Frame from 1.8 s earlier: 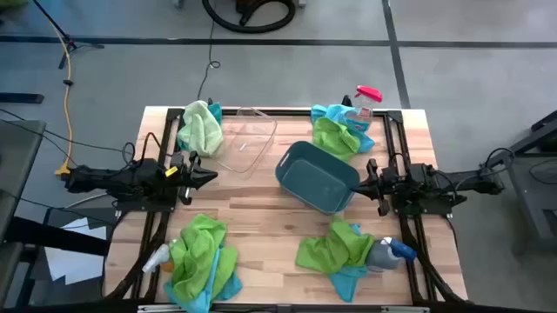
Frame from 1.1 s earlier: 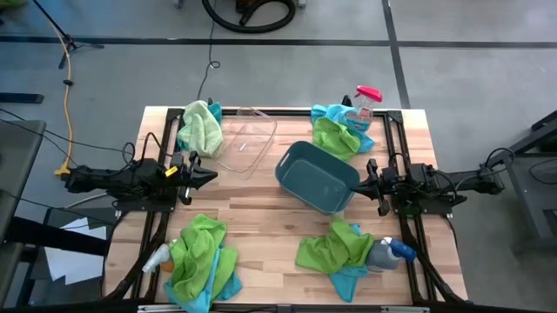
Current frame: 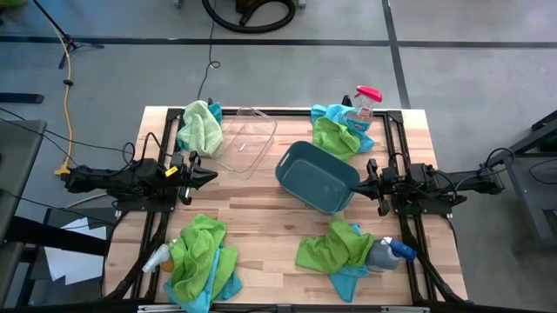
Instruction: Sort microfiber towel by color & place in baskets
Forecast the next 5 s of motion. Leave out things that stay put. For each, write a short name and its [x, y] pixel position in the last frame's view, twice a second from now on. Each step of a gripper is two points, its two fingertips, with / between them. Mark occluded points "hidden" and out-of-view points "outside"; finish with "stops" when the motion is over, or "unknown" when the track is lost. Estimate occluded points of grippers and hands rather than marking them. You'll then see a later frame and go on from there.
robot's left gripper: [218, 176]/[218, 176] [218, 176]/[218, 176] [218, 176]/[218, 176] [218, 176]/[218, 176] [217, 173]/[217, 173] [209, 155]/[209, 155] [221, 117]/[227, 122] [192, 110]/[203, 111] [195, 137]/[204, 137] [197, 140]/[206, 139] [202, 143]/[203, 143]

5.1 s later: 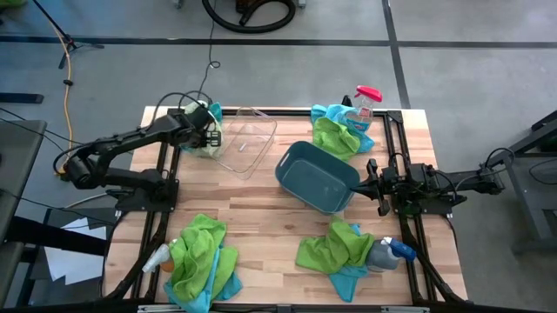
pale green towel: [202, 130] [193, 109] [218, 110] [229, 119] [240, 128] [238, 143] [240, 142] [242, 142] [245, 142] [249, 141] [260, 139]
robot's left gripper: [202, 141]/[203, 141] [188, 86]/[188, 86] [219, 83]/[219, 83] [234, 126]/[234, 126] [235, 122]/[235, 122] [234, 122]/[234, 122] [234, 120]/[234, 120] [246, 119]/[246, 119] stops
robot's right gripper: [350, 189]/[350, 189] [350, 189]/[350, 189] [350, 189]/[350, 189] [350, 189]/[350, 189] [350, 185]/[350, 185] [397, 145]/[397, 145] [332, 112]/[332, 112] [271, 127]/[274, 118] [260, 147]/[262, 122] [242, 142]/[246, 118] [234, 136]/[236, 124]

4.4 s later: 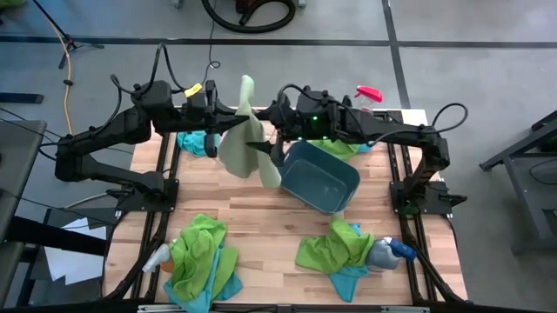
pale green towel: [247, 142] [258, 139] [269, 137] [279, 135] [319, 135] [316, 163] [325, 178] [326, 189] stops
robot's left gripper: [249, 116]/[249, 116] [249, 117]/[249, 117] [248, 115]/[248, 115] [228, 100]/[230, 112] [224, 98]/[228, 111] stops
robot's right gripper: [247, 143]/[251, 119] [234, 139]/[237, 121] [235, 133]/[235, 133] [265, 113]/[265, 113] [303, 113]/[303, 113] [306, 143]/[306, 143] [308, 165]/[308, 165] [308, 179]/[308, 179] [312, 182]/[312, 182] [311, 182]/[315, 183] [301, 176]/[312, 180]

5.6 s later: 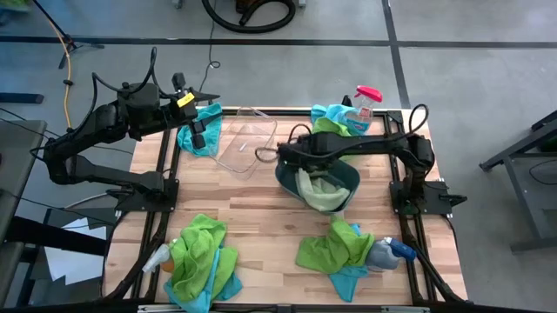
robot's left gripper: [220, 97]/[224, 111] [220, 97]/[224, 111] [220, 97]/[224, 111] [220, 97]/[224, 111] [219, 96]/[224, 110] [219, 95]/[223, 109] [218, 96]/[224, 109] [218, 98]/[224, 107] [219, 88]/[225, 96] stops
robot's right gripper: [297, 168]/[311, 168] [308, 211]/[322, 210] [308, 202]/[319, 204] [310, 184]/[320, 186] [307, 183]/[316, 187] [307, 173]/[318, 174] [311, 155]/[322, 152] [351, 149]/[361, 144] [339, 137]/[349, 135] stops

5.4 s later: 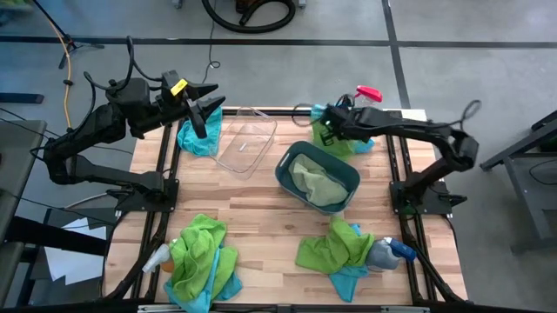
lime green towel: [332, 138] [327, 120] [320, 122] [323, 132] [315, 152] [323, 155] [323, 167] [319, 173] [321, 178] [320, 183] [319, 184]
robot's right gripper: [339, 128]/[340, 128] [338, 92]/[338, 92] [334, 92]/[334, 92] [333, 85]/[333, 85] [321, 114]/[321, 114] [338, 123]/[338, 123] [323, 146]/[323, 146] [333, 145]/[333, 145] [339, 162]/[339, 162] [320, 174]/[320, 174] [312, 170]/[312, 170]

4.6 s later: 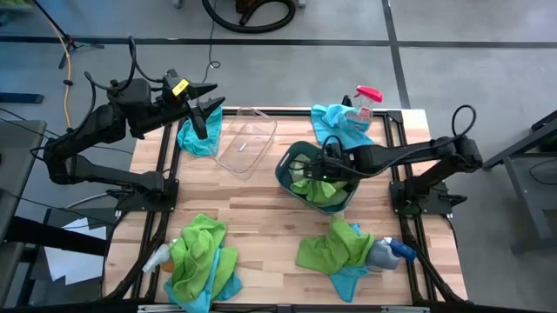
robot's left gripper: [218, 86]/[225, 97] [218, 86]/[224, 98] [218, 89]/[224, 101] [218, 89]/[224, 101] [218, 89]/[224, 101] [218, 90]/[224, 101] [218, 91]/[224, 103] [218, 91]/[224, 103] [218, 93]/[225, 101] [195, 106]/[205, 109] [191, 137]/[201, 138]
robot's right gripper: [317, 173]/[317, 173] [312, 171]/[312, 171] [312, 180]/[312, 180] [310, 183]/[314, 184] [307, 183]/[318, 185] [303, 176]/[314, 176] [300, 173]/[311, 171] [324, 147]/[336, 142] [328, 158]/[337, 155] [326, 136]/[334, 132] [327, 133]/[334, 130]

